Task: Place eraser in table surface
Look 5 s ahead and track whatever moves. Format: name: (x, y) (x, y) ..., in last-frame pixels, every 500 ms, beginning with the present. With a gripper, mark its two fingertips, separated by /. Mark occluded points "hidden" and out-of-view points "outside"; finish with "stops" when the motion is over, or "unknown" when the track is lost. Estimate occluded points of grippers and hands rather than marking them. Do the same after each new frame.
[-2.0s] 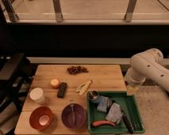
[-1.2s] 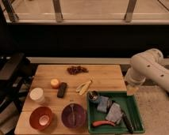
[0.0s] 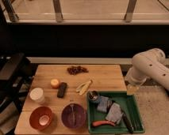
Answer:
robot's right gripper: (129, 95)/(126, 80) (123, 85)/(127, 73) (118, 78)/(127, 70) (117, 78)/(127, 71) (107, 76)/(118, 70) (94, 77)/(106, 71) (82, 79)/(93, 72) (81, 79)/(93, 72) (79, 77)/(92, 71) (72, 78)/(85, 74) (64, 80)/(77, 75)

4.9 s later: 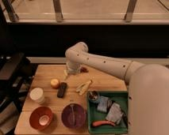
black rectangular eraser: (62, 90) (62, 90) (62, 90) (62, 90) (62, 90) (62, 90) (61, 90) (63, 86) (72, 75) (78, 64) (77, 67)
robot's right gripper: (66, 79)/(79, 75) (58, 82)/(71, 77) (54, 83)/(67, 79) (54, 84)/(67, 80) (55, 87)/(68, 84) (56, 90)/(69, 87) (59, 91)/(65, 89) (63, 86)/(64, 85) (72, 75)/(73, 75) (78, 64)/(79, 64) (75, 67)/(79, 67)

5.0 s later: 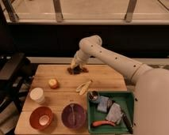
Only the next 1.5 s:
black rectangular eraser: (77, 67) (72, 78) (68, 84) (66, 86)
robot's right gripper: (75, 67)/(79, 67) (70, 78)/(75, 77) (64, 84)/(73, 83) (60, 85)/(74, 85)

